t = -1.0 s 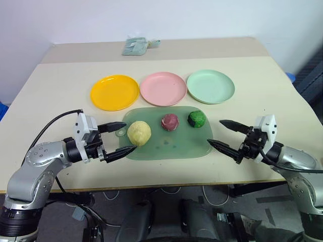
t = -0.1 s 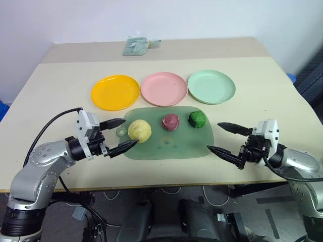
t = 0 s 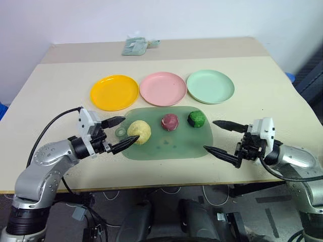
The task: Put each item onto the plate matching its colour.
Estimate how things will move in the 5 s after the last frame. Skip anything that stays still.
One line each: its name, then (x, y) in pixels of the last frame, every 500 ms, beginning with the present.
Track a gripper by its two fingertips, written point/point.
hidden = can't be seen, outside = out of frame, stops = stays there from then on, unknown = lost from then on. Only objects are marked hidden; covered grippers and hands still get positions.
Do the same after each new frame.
pale yellow cabbage: (139, 133) (139, 133) (140, 132) (143, 129) (135, 115) (112, 77) (115, 85) stops
left gripper: (126, 118)/(140, 136) (129, 119)/(144, 133) (133, 121)/(147, 131) (137, 120)/(146, 126) (128, 107)/(137, 111) (103, 71)/(116, 71) (106, 78)/(127, 78) (121, 89)/(140, 98) (123, 126)/(133, 145) (126, 125)/(136, 146) (130, 124)/(141, 145)
right gripper: (212, 122)/(203, 146) (204, 121)/(197, 147) (199, 121)/(192, 148) (198, 122)/(191, 149) (198, 121)/(191, 147) (199, 117)/(190, 143) (199, 115)/(191, 141) (191, 111)/(182, 135) (177, 104)/(168, 126) (171, 110)/(164, 129) (168, 110)/(162, 122)

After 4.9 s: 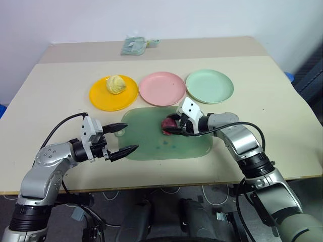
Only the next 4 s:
pale yellow cabbage: (116, 85) (112, 85) (109, 86) (113, 85) stops
purple-red cabbage: (169, 126) (172, 95) (171, 81) (173, 93) stops
dark green vegetable: hidden hidden (190, 118) (194, 118) (194, 118) (194, 118) (198, 92) (205, 83) (211, 90)
left gripper: (128, 125)/(139, 146) (135, 121)/(148, 140) (138, 119)/(152, 137) (132, 120)/(147, 138) (140, 118)/(150, 139) (141, 120)/(151, 140) (141, 120)/(151, 141) (129, 113)/(144, 130) (120, 105)/(138, 121)
right gripper: (167, 116)/(161, 129) (172, 86)/(166, 96) (176, 62)/(163, 71) (176, 71)/(163, 87) (190, 106)/(178, 122) (196, 109)/(183, 119) (202, 86)/(189, 93) (206, 77)/(194, 80) (211, 75)/(194, 80)

